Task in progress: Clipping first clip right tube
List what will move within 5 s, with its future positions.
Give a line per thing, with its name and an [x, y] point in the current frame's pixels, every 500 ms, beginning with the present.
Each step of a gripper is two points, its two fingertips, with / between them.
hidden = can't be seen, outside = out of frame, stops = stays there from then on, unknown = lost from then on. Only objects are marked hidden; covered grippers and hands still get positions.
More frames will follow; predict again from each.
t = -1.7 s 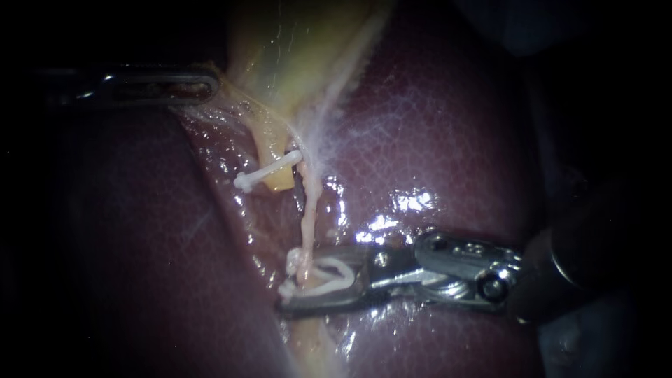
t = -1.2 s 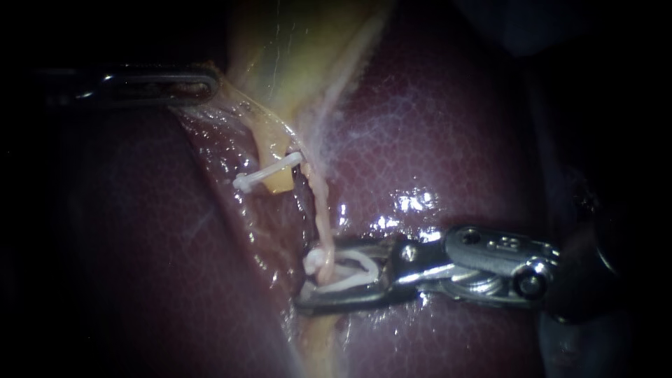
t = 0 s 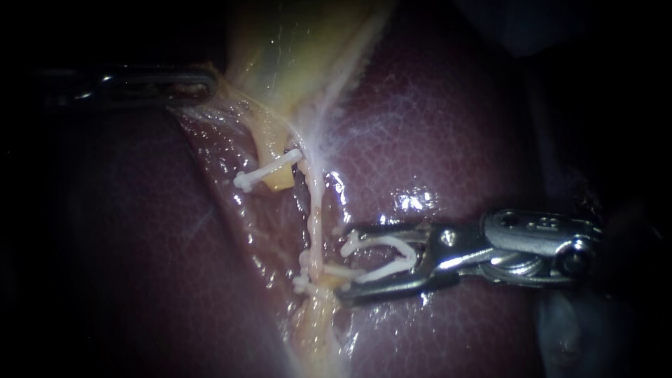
white plastic clip: [378, 257] [390, 260] [411, 286] [393, 290] [376, 295] [358, 291] [351, 285] [355, 281] [377, 265] [388, 265] [373, 289]
right gripper: [345, 232]/[338, 294] [356, 233]/[349, 299] [374, 260]/[372, 323] [358, 264]/[356, 326] [341, 268]/[339, 328] [325, 266]/[322, 327] [316, 261]/[313, 324] [317, 257]/[317, 321] [337, 242]/[338, 306] [350, 242]/[357, 306] [334, 266]/[341, 331]

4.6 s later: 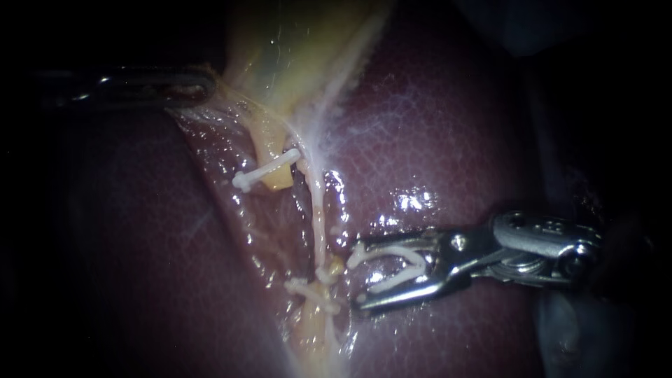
white plastic clip: [388, 267] [369, 295] [328, 305] [322, 306] [350, 297] [367, 290] [367, 282] [360, 272] [347, 274] [335, 276] [328, 297]
pale pink tube: [319, 228] [316, 229] [317, 236] [318, 240] [320, 241] [320, 242] [320, 242] [320, 242] [319, 242] [317, 242] [312, 244]
yellow duct stump with two clips: [319, 291] [312, 294] [283, 302] [274, 306] [279, 308] [281, 309] [282, 309] [283, 309] [282, 309] [280, 309] [276, 313]
right gripper: [351, 244]/[359, 308] [330, 272]/[336, 337] [293, 282]/[295, 348] [287, 282]/[289, 349] [314, 273]/[317, 339] [331, 267]/[336, 331] [334, 259]/[337, 318] [329, 251]/[329, 304] [317, 255]/[316, 309] [304, 259]/[302, 313] [295, 280]/[295, 336]

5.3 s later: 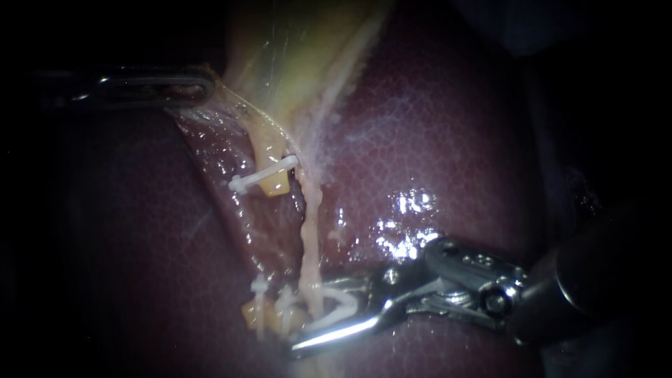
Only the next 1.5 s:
right gripper: [290, 293]/[290, 350] [287, 301]/[287, 342] [284, 308]/[283, 334] [282, 313]/[281, 330]

